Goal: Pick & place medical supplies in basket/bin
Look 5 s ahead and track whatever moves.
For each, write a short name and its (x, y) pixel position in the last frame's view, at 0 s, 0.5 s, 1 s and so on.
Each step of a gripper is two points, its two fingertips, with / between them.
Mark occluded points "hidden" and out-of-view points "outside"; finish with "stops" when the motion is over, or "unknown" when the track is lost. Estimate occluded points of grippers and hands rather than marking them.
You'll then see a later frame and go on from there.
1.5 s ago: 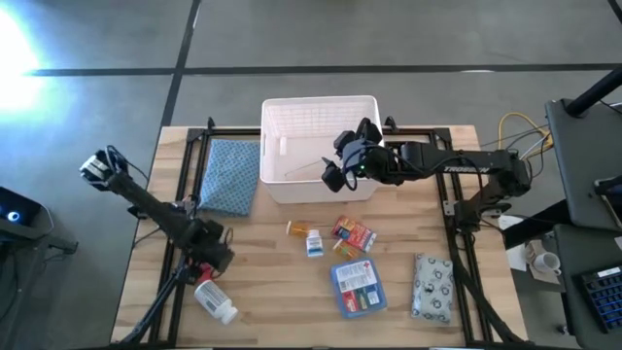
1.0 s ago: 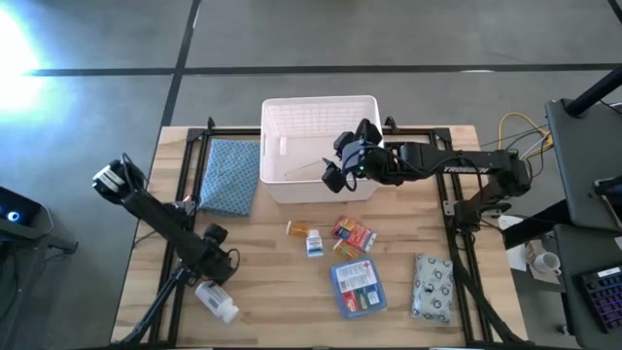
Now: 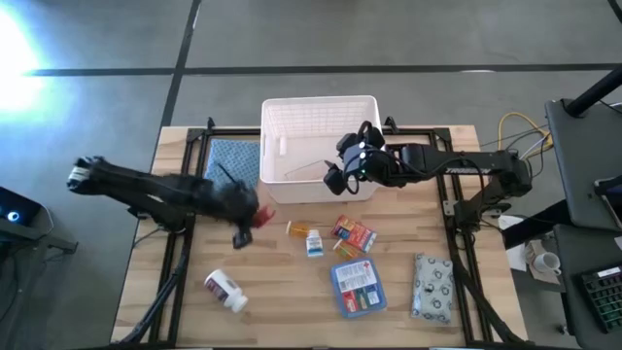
red bandage roll: (258, 220) (283, 192) (308, 164) (318, 153) stops
robot's left gripper: (263, 216)/(264, 220) (283, 141)/(287, 146) (282, 133)/(292, 150) (258, 181)/(263, 201) (236, 225)/(242, 240) (245, 253)/(249, 269) (243, 255)/(247, 271) (243, 254)/(247, 269) stops
robot's right gripper: (327, 161)/(343, 145) (329, 160)/(345, 143) (345, 160)/(362, 144) (334, 191)/(346, 173) (307, 224)/(317, 207) (297, 236)/(309, 219) (297, 239)/(305, 221) (298, 240)/(304, 225) (293, 239)/(297, 232) (308, 150)/(320, 143) (323, 150)/(341, 141)

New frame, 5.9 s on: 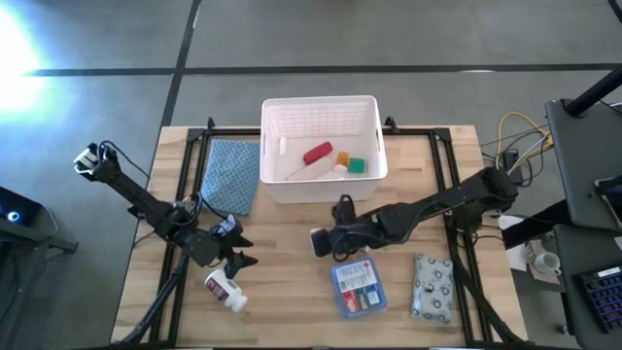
small white bottle with blue label: (320, 242) hidden hidden hidden hidden (295, 200) (305, 149) hidden (347, 140) (341, 139) (341, 139)
robot's right gripper: (314, 238)/(331, 232) (309, 248)/(326, 242) (307, 249)/(324, 241) (308, 250)/(326, 242) (310, 245)/(321, 239) (280, 210)/(289, 202) (314, 147)/(328, 141) (316, 158)/(335, 144) (344, 234)/(355, 213) (342, 264)/(353, 246) (341, 260)/(351, 243)

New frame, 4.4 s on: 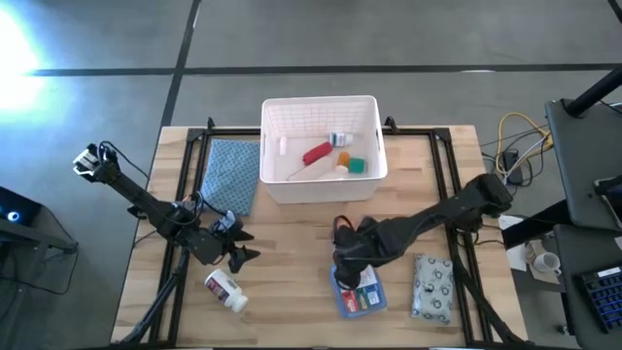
amber pill bottle: hidden hidden hidden hidden hidden (343, 142) (341, 159) (338, 176) stops
robot's left gripper: (254, 239)/(261, 253) (254, 239)/(261, 254) (254, 239)/(260, 253) (253, 239)/(260, 253) (254, 239)/(260, 253) (254, 239)/(261, 254) (254, 241)/(261, 255) (258, 235)/(264, 248) (275, 233)/(281, 245) (303, 242)/(310, 256) (327, 240)/(333, 255)
robot's right gripper: (343, 264)/(353, 245) (343, 260)/(353, 243) (343, 254)/(354, 238) (345, 247)/(351, 239) (313, 225)/(319, 218) (337, 146)/(347, 143) (331, 159)/(352, 149) (364, 227)/(383, 218) (359, 252)/(376, 246) (353, 241)/(367, 233) (353, 243)/(366, 235)

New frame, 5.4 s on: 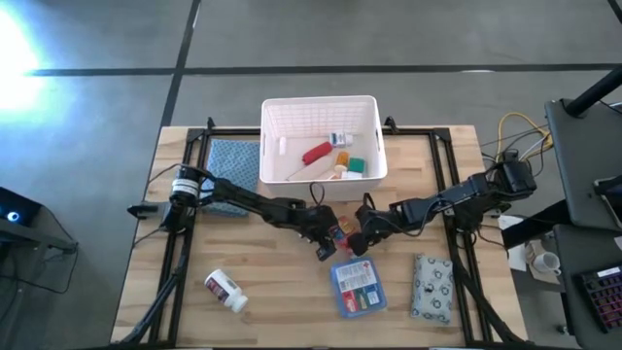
flat red medicine packet: (346, 238) (343, 241) (342, 242) (331, 237) (317, 212) (311, 175) (326, 144) (341, 159) stops
robot's left gripper: (328, 234)/(335, 248) (328, 233)/(335, 247) (327, 233)/(334, 247) (318, 228)/(325, 243) (310, 200)/(319, 216) (296, 163)/(307, 181) (290, 133)/(303, 148) (280, 155)/(292, 171) (285, 195)/(291, 215) (298, 242)/(300, 258) (291, 256)/(299, 266)
robot's right gripper: (348, 247)/(359, 238) (347, 244)/(353, 241) (350, 240)/(350, 240) (340, 238)/(340, 238) (319, 220)/(319, 220) (322, 175)/(322, 175) (338, 143)/(338, 143) (349, 159)/(358, 156) (341, 212)/(351, 202) (373, 272)/(384, 265) (374, 286)/(384, 280)

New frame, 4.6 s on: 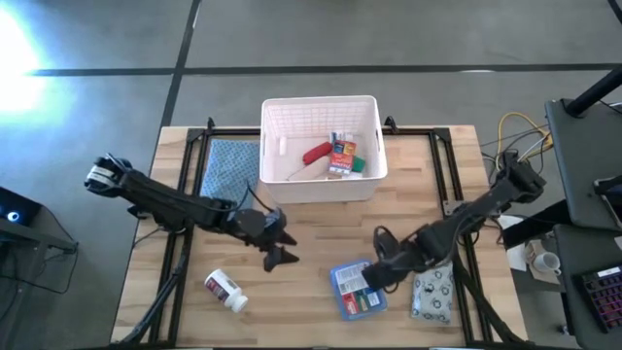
blue first aid kit: (358, 289) (358, 290) (353, 291) (348, 293) (343, 295) (339, 296) (342, 293) (343, 293) (342, 293) (341, 294) (348, 295)
robot's left gripper: (297, 244)/(300, 258) (294, 260)/(303, 269) (321, 293)/(332, 303) (321, 294)/(333, 304) (322, 290)/(334, 299) (320, 289)/(332, 299) (317, 287)/(328, 297) (317, 288)/(327, 298) stops
robot's right gripper: (374, 277)/(386, 270) (374, 286)/(383, 281) (365, 287)/(372, 281) (366, 289)/(373, 284) (357, 287)/(362, 282) (352, 289)/(357, 284) (357, 277)/(363, 272) (364, 275)/(370, 272) (358, 280)/(364, 277) (355, 282)/(359, 278) (349, 286)/(352, 282)

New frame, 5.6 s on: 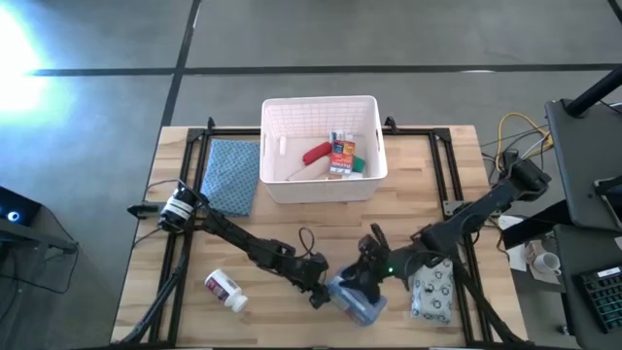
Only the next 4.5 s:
blue first aid kit: (357, 297) (354, 299) (354, 299) (354, 299) (357, 299) (361, 298) (363, 297) (368, 302) (372, 307) (370, 307)
robot's left gripper: (322, 286)/(330, 296) (321, 286)/(329, 296) (323, 287)/(331, 297) (335, 286)/(344, 296) (340, 278)/(349, 290) (342, 276)/(351, 288) (340, 278)/(348, 291) (332, 273)/(340, 287) stops
robot's right gripper: (338, 283)/(341, 274) (361, 268)/(366, 261) (356, 295)/(362, 284) (349, 308)/(357, 292) (353, 306)/(363, 290) (357, 305)/(368, 289) (362, 301)/(374, 284) (367, 300)/(373, 288) (371, 309)/(378, 296) (373, 309)/(379, 298)

